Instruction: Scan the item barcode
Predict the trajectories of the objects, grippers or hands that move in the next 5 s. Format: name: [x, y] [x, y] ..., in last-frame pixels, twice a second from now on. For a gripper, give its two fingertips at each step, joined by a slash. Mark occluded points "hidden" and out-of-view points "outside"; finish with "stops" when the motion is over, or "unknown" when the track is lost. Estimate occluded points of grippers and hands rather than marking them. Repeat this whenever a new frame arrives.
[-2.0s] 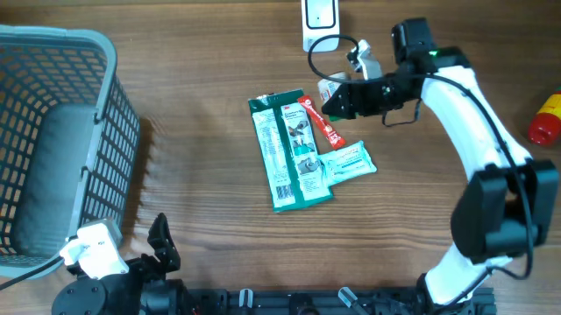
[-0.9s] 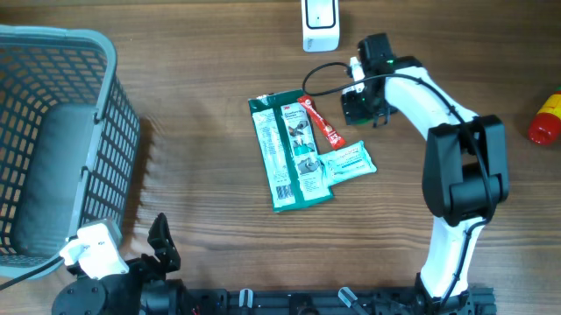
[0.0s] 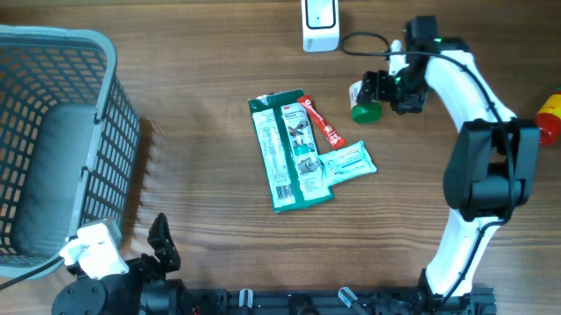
small jar with green lid: [365, 101] [361, 101] [360, 100] [359, 99] [363, 94] [361, 93] [360, 93] [355, 94] [328, 101] [282, 126] hidden
robot's right gripper: [359, 99]/[391, 106] [351, 110]/[374, 116] [349, 109]/[376, 110] [349, 122]/[381, 112] [351, 94]/[384, 77] [352, 106]/[378, 94] [351, 107]/[374, 96] [353, 113]/[370, 107] [337, 100]/[350, 95] [280, 159]/[290, 140] [291, 52]/[317, 31]

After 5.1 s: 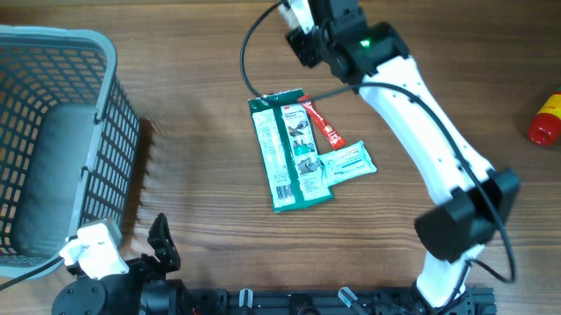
red stick sachet: [322, 122] [322, 122] [322, 122] [322, 122] [322, 122] [322, 122] [322, 122] [317, 119] [291, 106] [286, 112] [289, 80]
robot's right gripper: [299, 32]/[325, 12] [336, 8]/outside [357, 20]/[378, 4] [518, 74]/[548, 80] [501, 81]/[537, 102] [371, 47]/[410, 51] [315, 125]/[336, 114] [327, 125]/[327, 125] [292, 109]/[293, 109] [287, 117]/[287, 118] [294, 91]/[295, 91]

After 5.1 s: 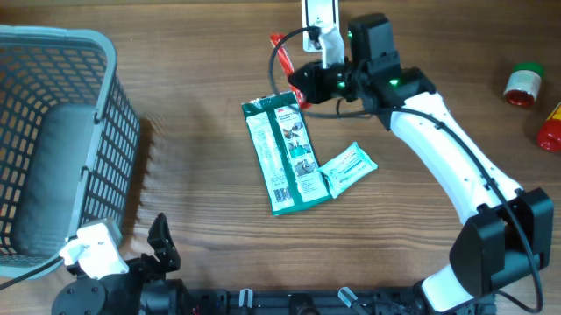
red stick sachet: [290, 71] hidden hidden hidden [558, 157] hidden [558, 157] stops
small teal wipes pack: [348, 169] [348, 169] [348, 169] [348, 169] [348, 169] [348, 169] [348, 169] [332, 159] [305, 142] [278, 126] [270, 120]
robot's right gripper: [290, 77]/[291, 77] [304, 4]/[305, 4] outside [522, 4]/[523, 4] outside [475, 80]/[499, 119] [338, 137]/[361, 158] [332, 150]/[347, 166] [326, 152]/[326, 152] [282, 125]/[282, 125] [275, 121]/[275, 121]

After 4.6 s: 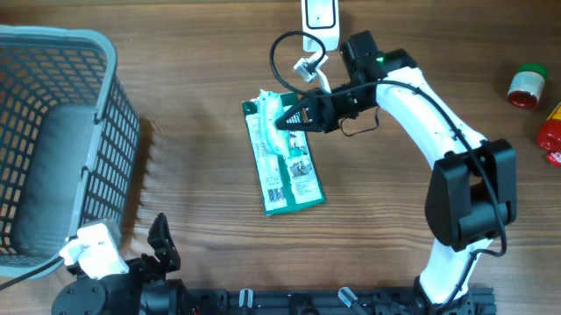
small teal wipes pack: [273, 123] [269, 119] [283, 73] [307, 3] [397, 37] [487, 71] [527, 106] [529, 120] stops
green and white 3M package: [282, 153] [282, 153] [282, 153] [282, 153] [282, 153] [282, 153] [282, 153] [282, 153] [282, 153] [287, 152] [293, 146]
robot's right gripper: [278, 124]/[277, 124] [275, 120]/[275, 120] [286, 68]/[287, 68] outside outside [465, 34]/[465, 34] [546, 98]/[556, 108] [421, 55]/[459, 77] [269, 145]/[305, 139] [283, 152]/[311, 146] [306, 119]/[306, 119]

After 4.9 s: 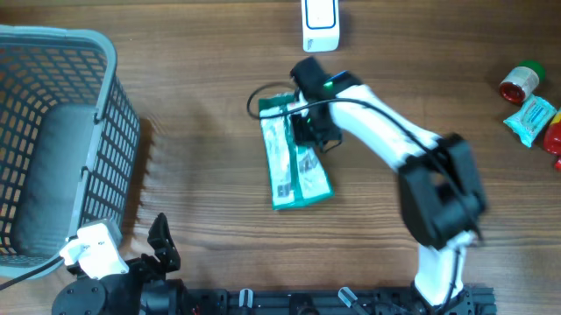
green and white 3M package: [294, 151] [292, 130] [317, 83] [360, 20] [356, 4] [342, 1] [331, 3] [329, 10] [456, 0] hidden hidden
robot's right gripper: [304, 139]/[304, 139] [305, 116]/[306, 116] [317, 67]/[318, 66] outside outside outside outside outside outside outside outside/[554, 10]

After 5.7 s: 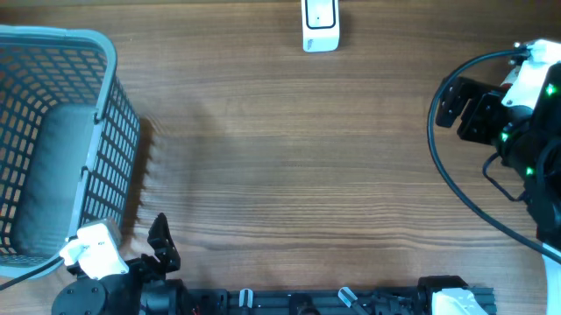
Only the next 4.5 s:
robot's left gripper: [109, 228]/[162, 214] [109, 228]/[162, 214] [109, 228]/[162, 214] [109, 228]/[162, 214] [109, 228]/[162, 214] [119, 175]/[171, 171] [148, 168]/[192, 165] stops
robot's right gripper: [442, 82]/[502, 93] [442, 133]/[503, 128] [404, 159]/[453, 149] [395, 163]/[440, 158] stops

